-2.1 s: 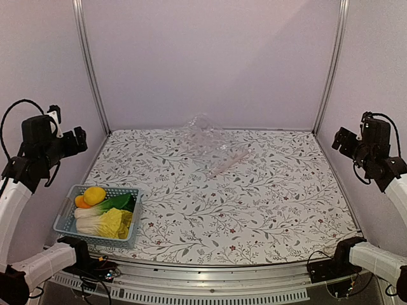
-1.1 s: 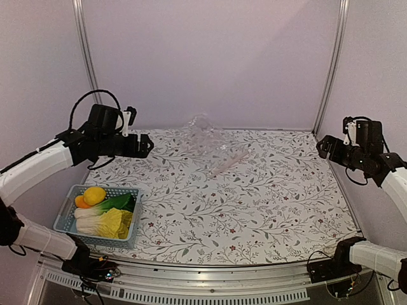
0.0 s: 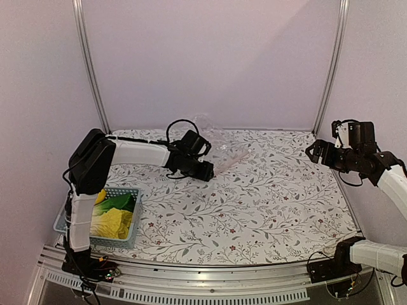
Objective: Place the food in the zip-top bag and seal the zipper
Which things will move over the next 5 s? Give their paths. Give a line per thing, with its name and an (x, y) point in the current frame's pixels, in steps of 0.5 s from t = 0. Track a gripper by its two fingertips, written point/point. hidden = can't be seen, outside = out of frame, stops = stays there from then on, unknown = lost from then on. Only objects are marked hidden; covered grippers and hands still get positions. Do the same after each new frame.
clear zip-top bag: (211, 146) (211, 146) (211, 146) (212, 146) (211, 147) (210, 149) (214, 151) (223, 150) (228, 151) stops
robot's left gripper: (199, 173)/(212, 176) (204, 174)/(215, 178) (207, 170)/(217, 176) (213, 168)/(223, 174) (215, 171)/(221, 175) (214, 178)/(214, 178) (214, 169)/(214, 169) (221, 172)/(221, 172) (226, 176)/(226, 176) stops
robot's right gripper: (306, 151)/(326, 158) (305, 153)/(325, 160) (304, 154)/(323, 162) (303, 155)/(322, 162) (303, 156)/(322, 163) (302, 156)/(321, 163) (295, 152)/(311, 167) (276, 143)/(286, 156) (264, 144)/(273, 154) (261, 142)/(266, 148) (260, 142)/(262, 144)

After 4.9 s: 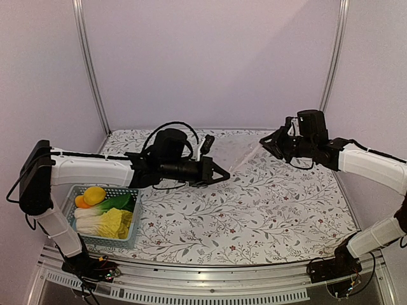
clear zip-top bag: (229, 152) (233, 154) (250, 151) (243, 182) (217, 198) (221, 197) (221, 198) (216, 194) (214, 190) (213, 192) (212, 194)
robot's left gripper: (229, 177)/(229, 177) (219, 177)/(230, 175) (194, 121)/(211, 128) (210, 124)/(215, 139) (217, 135)/(217, 145) (220, 143)/(220, 146) (220, 144)/(220, 149) (215, 143)/(215, 143) (213, 150)/(213, 150) stops
robot's right gripper: (260, 142)/(263, 145) (258, 140)/(258, 140) (259, 124)/(259, 124) (240, 154)/(240, 154) (236, 160)/(236, 160) (235, 161)/(235, 161) (235, 162)/(235, 162) (234, 161)/(234, 160) (223, 150)/(227, 145) (219, 147)/(222, 143) (219, 146)/(220, 145)

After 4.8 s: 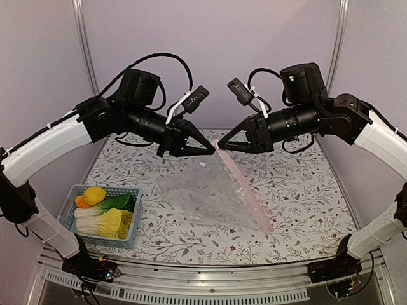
clear zip-top bag: (212, 193) (212, 196) (215, 195) (215, 195) (216, 195) (211, 191) (207, 188) (202, 183) (196, 177) (188, 169) (181, 165)
robot's left gripper: (213, 151)/(213, 151) (213, 150)/(213, 151) (214, 149)/(213, 153) (214, 152)/(214, 152) (214, 151)/(214, 151) (212, 149)/(212, 149) (207, 142)/(207, 142) (202, 133)/(202, 133) (194, 125)/(194, 125) (182, 113)/(182, 113) (174, 108)/(174, 108)
robot's right gripper: (219, 146)/(221, 144) (219, 145)/(219, 145) (218, 146)/(219, 145) (218, 146)/(218, 145) (219, 146)/(219, 146) (219, 149)/(219, 148) (218, 149)/(219, 148) (218, 149)/(219, 149) (218, 152)/(219, 151) (219, 156)/(220, 156) (220, 158)/(220, 158)

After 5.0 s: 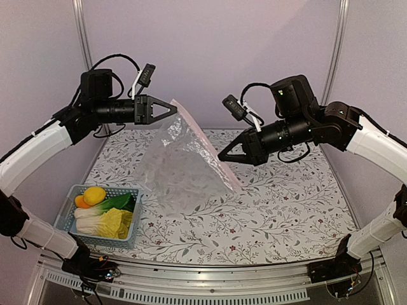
clear zip-top bag: (182, 165) (176, 161) (173, 160) (172, 160) (171, 161) (177, 164) (192, 175) (189, 183) (189, 186) (189, 186) (207, 171)
robot's left gripper: (175, 109)/(175, 109) (167, 106)/(167, 106) (161, 107)/(161, 107) (159, 106)/(159, 106) (156, 106)/(156, 106) (161, 110)/(161, 110) (177, 139)/(177, 139) (180, 143)/(180, 143) (181, 145)/(181, 145) (181, 146)/(181, 146) (181, 140)/(181, 146)
robot's right gripper: (220, 158)/(220, 158) (220, 160)/(220, 159) (220, 161)/(220, 160) (220, 162)/(221, 162) (220, 163)/(221, 162) (219, 167)/(224, 162) (227, 156)/(237, 147) (217, 169)/(225, 162) (214, 173)/(221, 167) (211, 179)/(215, 175) (213, 176)/(213, 176)

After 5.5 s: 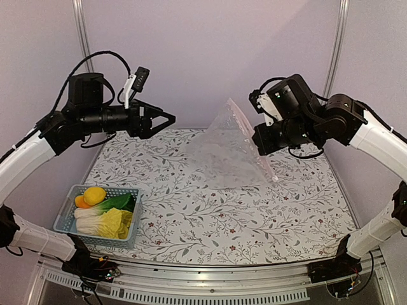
clear zip-top bag: (231, 152) (243, 169) (240, 170) (238, 171) (236, 172) (235, 171) (237, 171) (239, 171) (237, 171) (234, 170) (234, 175)
robot's left gripper: (162, 112)/(175, 120) (180, 138)/(190, 135) (200, 154)/(209, 149) (205, 158)/(211, 154) (209, 157)/(210, 157) (199, 164)/(199, 164) (192, 167)/(192, 167) (197, 166)/(209, 166) (204, 173)/(212, 171) (198, 177)/(198, 177) (195, 174)/(195, 174)
robot's right gripper: (253, 141)/(253, 141) (226, 159)/(226, 159) (218, 161)/(218, 161) (216, 163)/(216, 163) (216, 164)/(216, 164) (220, 161)/(220, 161) (221, 156)/(221, 156) stops

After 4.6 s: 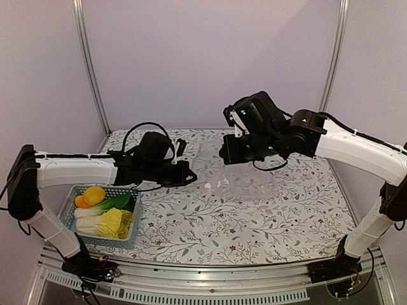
clear zip-top bag: (233, 170) (235, 176) (239, 177) (239, 177) (239, 177) (238, 176) (236, 174) (234, 174) (231, 172) (228, 170) (226, 170)
yellow lemon: (94, 195) (94, 195) (94, 195) (94, 195) (94, 195) (95, 195) (95, 195) (93, 193) (88, 169) (125, 158) (169, 154)
robot's left gripper: (195, 177)/(195, 177) (195, 176)/(197, 175) (180, 165)/(197, 166) (115, 169)/(135, 160) (80, 187)/(99, 172) (82, 204)/(97, 189) (88, 200)/(98, 187) (85, 198)/(95, 187) (80, 174)/(89, 165) (117, 158)/(125, 154) (163, 151)/(170, 151)
robot's right gripper: (220, 154)/(220, 154) (219, 160)/(219, 160) (219, 165)/(219, 165) (219, 165)/(219, 165) (218, 164)/(218, 164) (218, 164)/(218, 164) (217, 162)/(217, 162) (216, 162)/(216, 162) (215, 160)/(215, 160) (213, 158)/(213, 158) (211, 160)/(211, 160)

